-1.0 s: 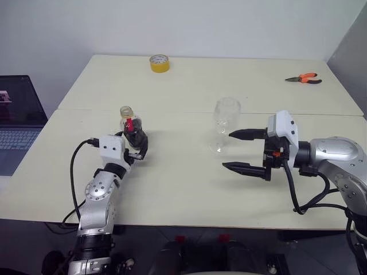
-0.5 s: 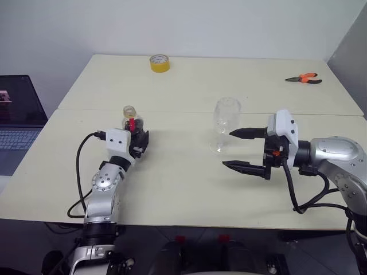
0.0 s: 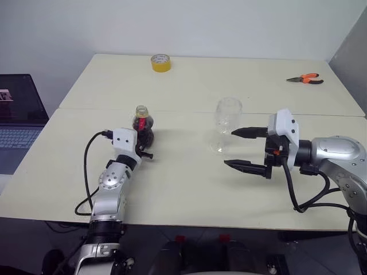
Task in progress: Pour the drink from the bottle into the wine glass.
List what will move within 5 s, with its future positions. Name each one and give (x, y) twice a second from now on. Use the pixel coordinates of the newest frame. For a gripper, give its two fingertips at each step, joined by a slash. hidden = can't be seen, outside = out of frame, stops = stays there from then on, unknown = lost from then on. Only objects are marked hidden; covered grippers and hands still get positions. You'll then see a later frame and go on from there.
clear plastic drink bottle with red label: (143, 128) (167, 105) (192, 82) (198, 87) (205, 91) (205, 87) (202, 83) (202, 84) (202, 80) (202, 76) (202, 75)
left gripper: (134, 125)/(152, 129) (157, 103)/(174, 110) (181, 82)/(196, 92) (191, 82)/(200, 95) (201, 83)/(205, 97) (204, 79)/(204, 95) (202, 74)/(201, 92) (202, 74)/(201, 92) (201, 71)/(201, 88) (200, 68)/(201, 85) (200, 66)/(201, 84)
right gripper: (231, 133)/(224, 162) (251, 123)/(241, 149) (275, 111)/(261, 135) (278, 114)/(262, 136) (281, 116)/(264, 138) (282, 119)/(264, 139) stops

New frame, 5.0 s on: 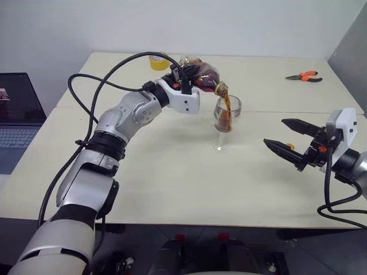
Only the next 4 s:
clear plastic drink bottle with red label: (202, 75) (202, 74) (201, 74) (199, 70) (183, 73) (129, 109) (127, 119) stops
left gripper: (200, 66)/(201, 84) (200, 65)/(200, 83) (199, 65)/(200, 83) (195, 62)/(199, 79) (174, 73)/(187, 83) (119, 110)/(138, 109) (118, 120)/(136, 121) (103, 129)/(134, 126) (118, 118)/(139, 136)
right gripper: (281, 121)/(263, 140) (280, 121)/(263, 141) (280, 119)/(262, 140) (279, 118)/(261, 139) (272, 117)/(255, 138) (252, 111)/(239, 136) (247, 109)/(236, 136) (250, 109)/(239, 136) (258, 108)/(248, 133)

